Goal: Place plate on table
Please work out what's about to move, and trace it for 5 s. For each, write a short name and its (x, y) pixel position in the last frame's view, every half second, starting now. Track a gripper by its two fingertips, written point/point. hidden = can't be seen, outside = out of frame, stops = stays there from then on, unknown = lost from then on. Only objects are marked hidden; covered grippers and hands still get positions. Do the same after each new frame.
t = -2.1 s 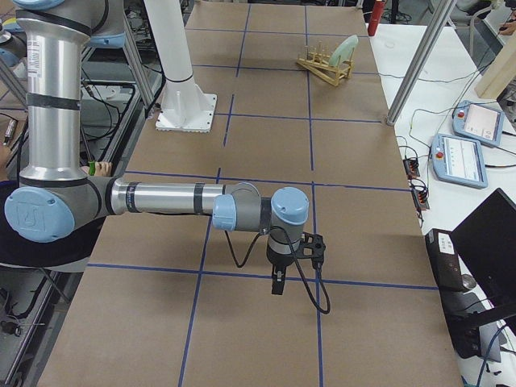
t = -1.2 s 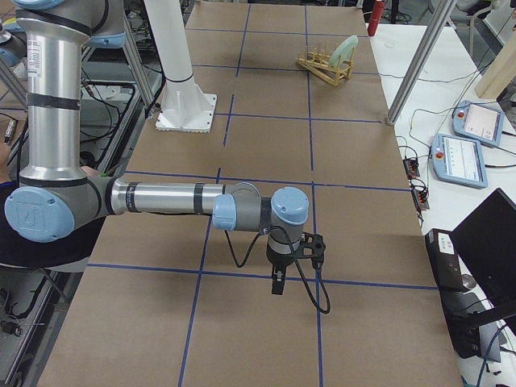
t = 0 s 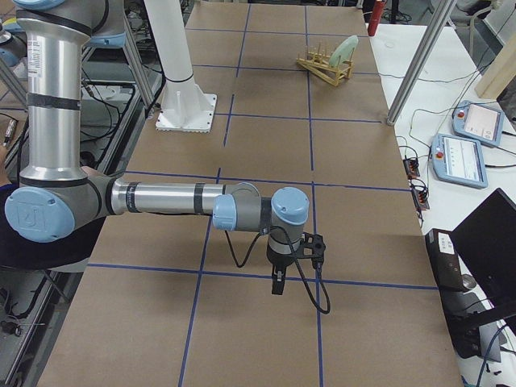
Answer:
pale green plate: (343, 52) (343, 52) (343, 52) (343, 52) (343, 52) (343, 52) (344, 48) (345, 42) (346, 35) (339, 12) (317, 22)
robot's left gripper: outside (340, 12)/(350, 4) (338, 33)/(346, 27) (338, 38)/(346, 33) (342, 42)/(350, 38) (346, 44)/(353, 41) (349, 44)/(353, 43) (349, 37)/(349, 37) (351, 19)/(351, 19) outside (320, 20)/(320, 20)

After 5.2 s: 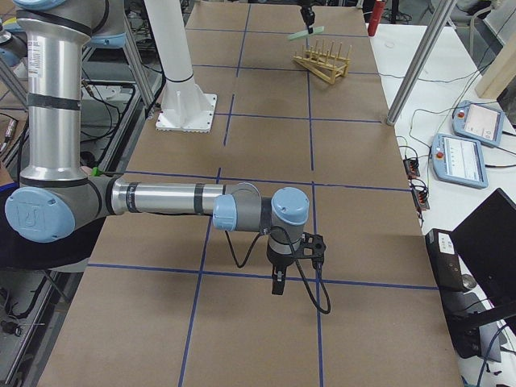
pale green plate: (306, 33) (279, 64) (272, 76) (267, 86) (263, 94) stops
robot's left gripper: (307, 39)/(307, 39) (277, 77)/(277, 77) (263, 93)/(263, 94) (261, 100)/(261, 101) (274, 90)/(272, 98) (289, 69)/(287, 82) (313, 38)/(309, 50) outside/(316, 5) outside outside outside

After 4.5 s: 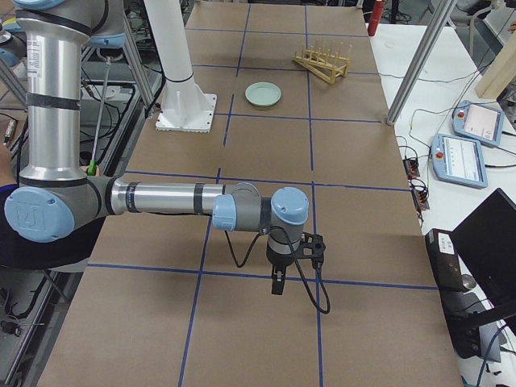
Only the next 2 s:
robot's left gripper: outside outside outside/(280, 2) stops

